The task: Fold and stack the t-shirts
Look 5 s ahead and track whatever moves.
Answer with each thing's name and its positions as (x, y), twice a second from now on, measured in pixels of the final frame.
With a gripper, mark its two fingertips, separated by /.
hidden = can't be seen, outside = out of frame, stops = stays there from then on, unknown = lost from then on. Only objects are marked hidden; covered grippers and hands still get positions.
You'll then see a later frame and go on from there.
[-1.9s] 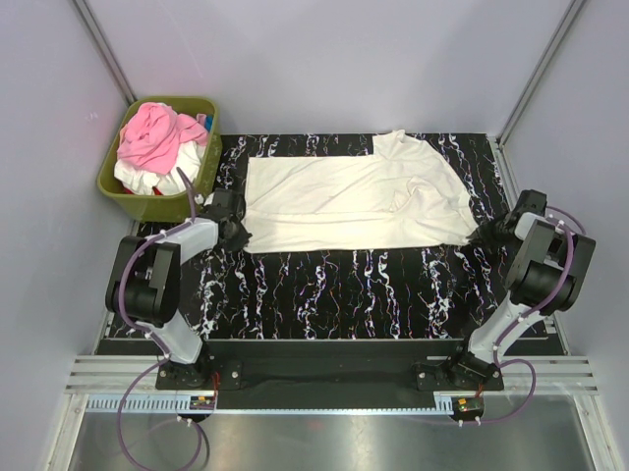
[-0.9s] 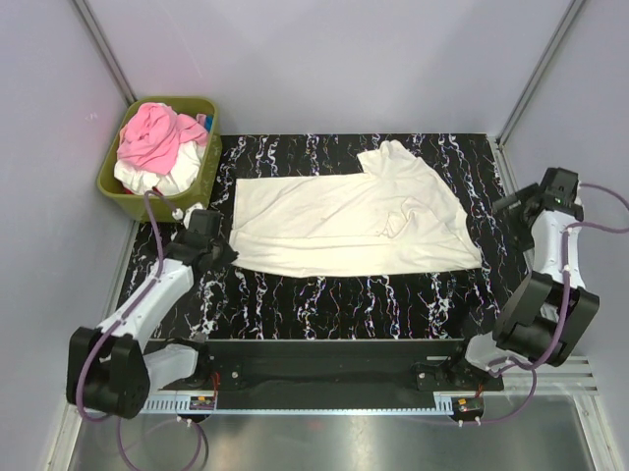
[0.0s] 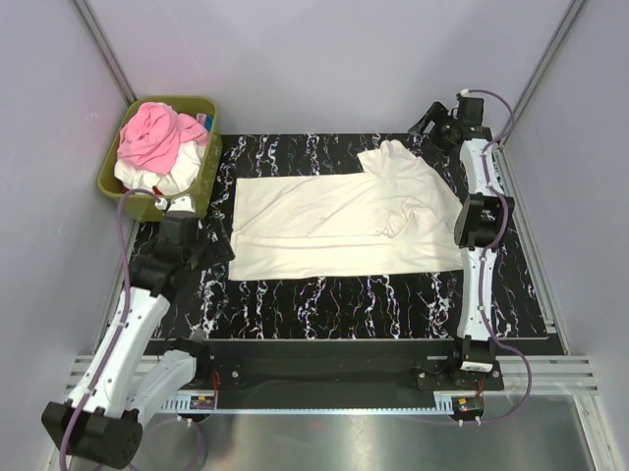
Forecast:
cream t-shirt: (358, 219) (358, 219) (358, 219) (358, 219) (357, 218) (350, 230) (348, 234) (348, 234) (348, 234) (349, 229) (351, 226)
robot's left gripper: (195, 259)/(229, 248) (192, 256)/(227, 246) (193, 256)/(228, 246) (192, 256)/(228, 246) (189, 254)/(225, 244) (207, 237)/(240, 226) (237, 197)/(263, 189) (233, 186)/(256, 176) (241, 182)/(259, 172) (251, 180)/(251, 180) (241, 171)/(241, 171)
robot's right gripper: (409, 132)/(426, 146) (393, 141)/(407, 152) (397, 151)/(398, 153) (399, 154)/(399, 154) (384, 136)/(384, 136) (422, 192)/(422, 192) (429, 207)/(429, 207) (427, 208)/(427, 208) (423, 212)/(423, 212) (433, 210)/(433, 210) (452, 174)/(452, 174)

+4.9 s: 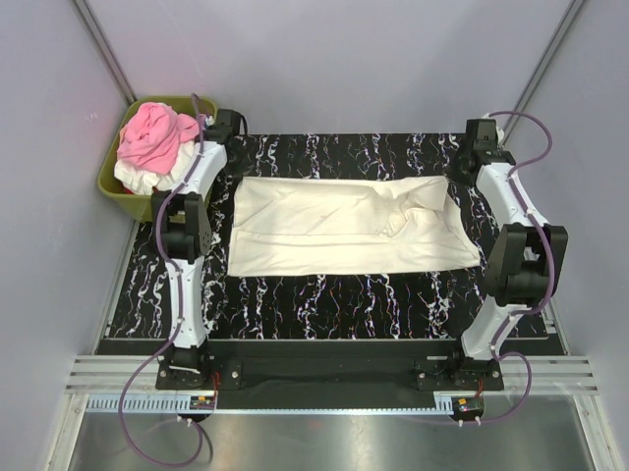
cream t-shirt: (351, 226) (351, 225) (358, 238) (358, 238) (345, 231) (338, 237) stops
robot's left gripper: (243, 175)/(243, 175) (237, 182)/(237, 182) (224, 228)/(242, 224) (227, 229)/(250, 224) (252, 250)/(272, 248) (314, 311)/(335, 308) (283, 308)/(307, 304) (288, 297)/(307, 297) (290, 310)/(301, 309) (297, 311)/(298, 311) (300, 313)/(301, 313)
robot's right gripper: (450, 177)/(450, 177) (456, 172)/(456, 172) (456, 216)/(471, 228) (432, 228)/(450, 245) (405, 185)/(418, 197) (341, 149)/(353, 165) (348, 136)/(360, 155) (371, 181)/(393, 197) (350, 299)/(372, 305) (348, 318)/(363, 322) (358, 330)/(369, 332)

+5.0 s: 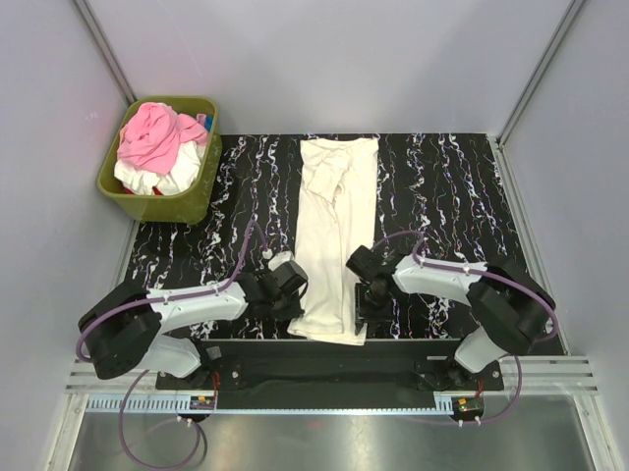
cream t-shirt: (335, 237) (334, 240) (335, 242) (336, 243) (337, 241) (338, 225) (339, 214) (341, 211) (342, 208) stops
robot's left gripper: (301, 313)/(302, 313) (284, 319)/(291, 317) (273, 328)/(295, 323) (293, 330)/(307, 326) (305, 329)/(305, 329) (306, 297)/(308, 297) (309, 266)/(311, 266) (316, 249)/(317, 249) (314, 239)/(315, 239) (314, 240)/(315, 240) (298, 211)/(313, 208)
robot's right gripper: (357, 332)/(368, 333) (365, 334)/(365, 334) (367, 335)/(367, 335) (370, 335)/(370, 335) (374, 332)/(374, 332) (376, 289)/(376, 289) (380, 253)/(380, 253) (381, 242)/(381, 242) (381, 230)/(381, 230) (379, 226)/(379, 226) (369, 199)/(385, 203)

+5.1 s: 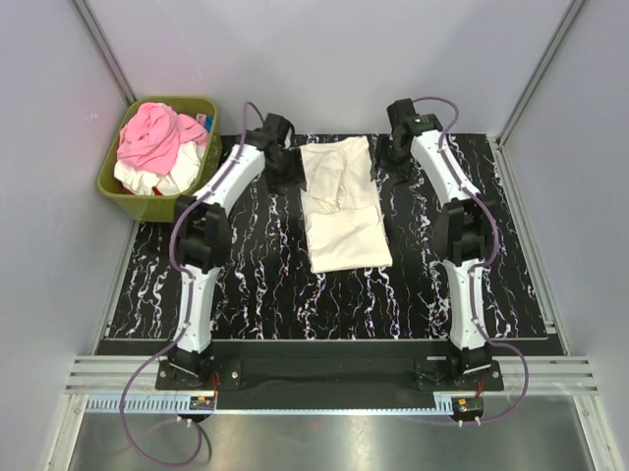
cream t-shirt: (342, 204) (342, 204) (342, 204) (342, 204) (342, 204) (342, 204) (342, 205) (339, 209) (339, 232) (340, 237) (341, 227)
robot's left gripper: (288, 195)/(306, 190) (308, 232)/(327, 229) (320, 272)/(335, 269) (306, 276)/(322, 274) (289, 272)/(311, 270) (300, 274)/(318, 270) (310, 272)/(319, 270) (311, 275)/(311, 275) (309, 298)/(309, 298) (307, 278)/(307, 278) (300, 239)/(300, 239)
robot's right gripper: (372, 180)/(391, 185) (374, 235)/(385, 239) (380, 257)/(382, 258) (392, 272)/(401, 275) (381, 264)/(404, 272) (378, 264)/(394, 270) (379, 264)/(384, 266) (382, 267)/(382, 268) (390, 284)/(390, 284) (394, 273)/(394, 273) (386, 228)/(387, 229)

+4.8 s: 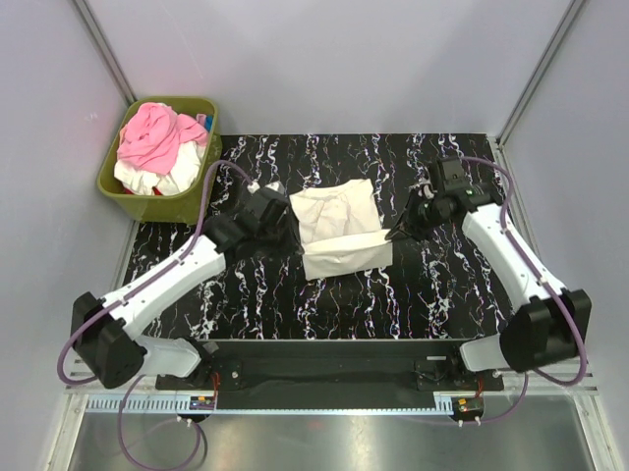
cream t-shirt: (341, 229) (342, 224) (342, 220) (343, 218) (339, 211) (337, 203) (351, 197) (361, 195) (378, 193) (389, 191) (389, 191)
robot's left gripper: (301, 250)/(301, 250) (298, 226)/(298, 226) (296, 213)/(296, 213) (297, 202)/(297, 202) (292, 188)/(292, 188) (295, 186)/(296, 185) (297, 162)/(299, 160) (301, 185)/(305, 182) (293, 206)/(297, 203) (281, 232)/(285, 230) (275, 281)/(278, 279)
robot's right gripper: (389, 238)/(390, 238) (383, 210)/(383, 210) (380, 201)/(381, 201) (377, 190)/(378, 190) (365, 175)/(366, 175) (362, 181)/(362, 181) (377, 172)/(377, 172) (391, 172)/(391, 172) (417, 166)/(427, 181) (423, 173)/(442, 194) (413, 199)/(426, 215)

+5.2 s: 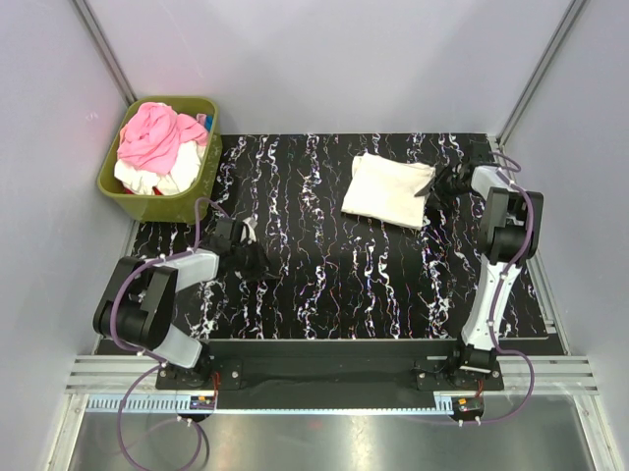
cream t-shirt: (389, 191) (418, 179) (448, 168) (457, 167) (457, 167) (458, 166) (462, 162) (465, 160) (467, 157) stops
robot's left gripper: (277, 275)/(278, 275) (291, 264)/(291, 264) (291, 264)/(292, 264) (291, 263)/(292, 263) (289, 262)/(289, 262) stops
robot's right gripper: (417, 196)/(424, 204) (444, 188)/(444, 188) (484, 176)/(485, 176) (492, 160)/(514, 177) (453, 181)/(459, 187) (439, 191)/(444, 194) (465, 192)/(471, 196) (461, 186)/(468, 190) (458, 179)/(467, 185) (467, 178)/(477, 186) (456, 169)/(465, 178)

